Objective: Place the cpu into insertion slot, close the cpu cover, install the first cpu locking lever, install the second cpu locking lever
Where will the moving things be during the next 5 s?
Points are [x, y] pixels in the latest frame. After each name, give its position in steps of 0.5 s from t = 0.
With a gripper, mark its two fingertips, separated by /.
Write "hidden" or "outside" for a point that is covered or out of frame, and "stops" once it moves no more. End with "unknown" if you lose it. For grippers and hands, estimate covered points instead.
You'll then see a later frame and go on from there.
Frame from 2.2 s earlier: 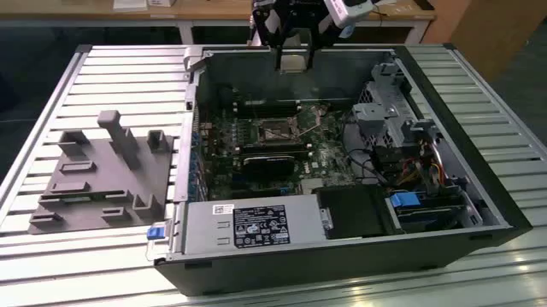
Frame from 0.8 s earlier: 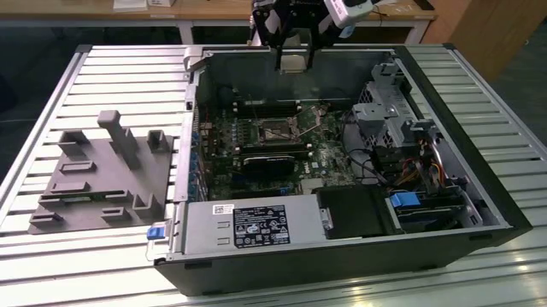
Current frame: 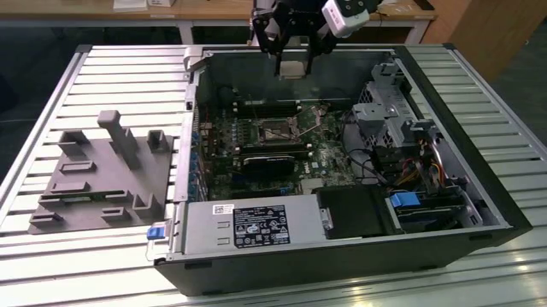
silver CPU chip: [292, 70] [291, 74] [291, 78] [290, 84] [289, 88] [289, 91] [289, 94] [289, 97] [289, 99] [288, 103] [288, 106]
gripper: [303, 79]/[278, 79] [301, 83]/[277, 83] [301, 87]/[277, 87] [300, 91]/[276, 91] [299, 95]/[276, 94] [300, 99]/[277, 96] [300, 103]/[277, 98] [300, 106]/[278, 100] [300, 109]/[279, 102] [300, 113]/[280, 105] [300, 117]/[280, 107]

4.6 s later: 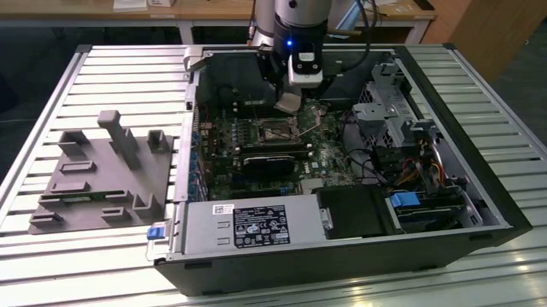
silver CPU chip: [288, 103] [288, 106] [288, 110] [288, 113] [289, 116] [289, 118] [289, 120] [288, 121] stops
gripper: [300, 114]/[280, 105] [299, 117]/[281, 108] [299, 121]/[281, 110] [299, 124]/[282, 112] [298, 127]/[283, 114] [298, 130]/[284, 116] [297, 132]/[285, 118] [296, 133]/[285, 119] [294, 135]/[285, 120] stops

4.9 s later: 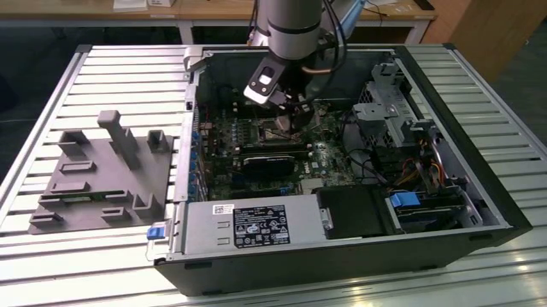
gripper: [292, 136]/[284, 121] [292, 137]/[285, 122] [291, 138]/[286, 123] [290, 137]/[285, 121] [289, 135]/[285, 120] [288, 136]/[284, 120] [285, 135]/[282, 120] [283, 136]/[280, 121] [282, 137]/[279, 122] stops

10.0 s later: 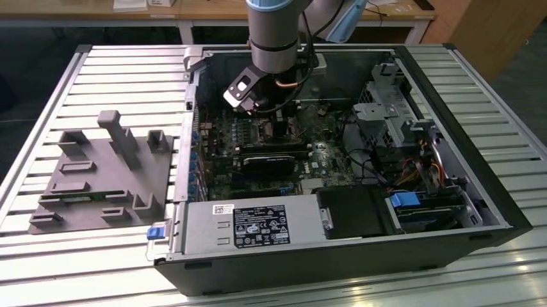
gripper: [277, 143]/[274, 125] [277, 142]/[274, 124] [277, 139]/[275, 122] [277, 138]/[275, 120] [277, 138]/[275, 120] [277, 137]/[275, 122] [277, 133]/[276, 127] [276, 130]/[276, 129] [276, 130]/[276, 130] [276, 127]/[276, 127] [277, 124]/[277, 123]

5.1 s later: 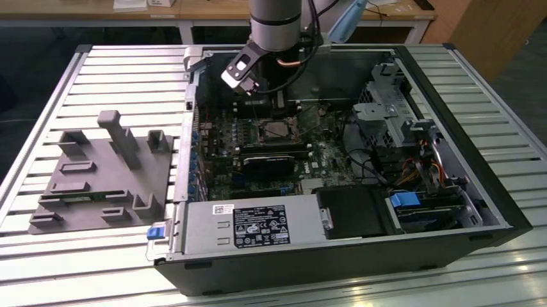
gripper: [277, 123]/[277, 123] [277, 119]/[277, 119] [277, 118]/[277, 118] [277, 118]/[277, 118] [277, 118]/[277, 118] [278, 116]/[278, 116] [278, 115]/[278, 115] [278, 115]/[278, 115] [280, 115]/[280, 115] [285, 115]/[285, 114] [290, 114]/[290, 114]

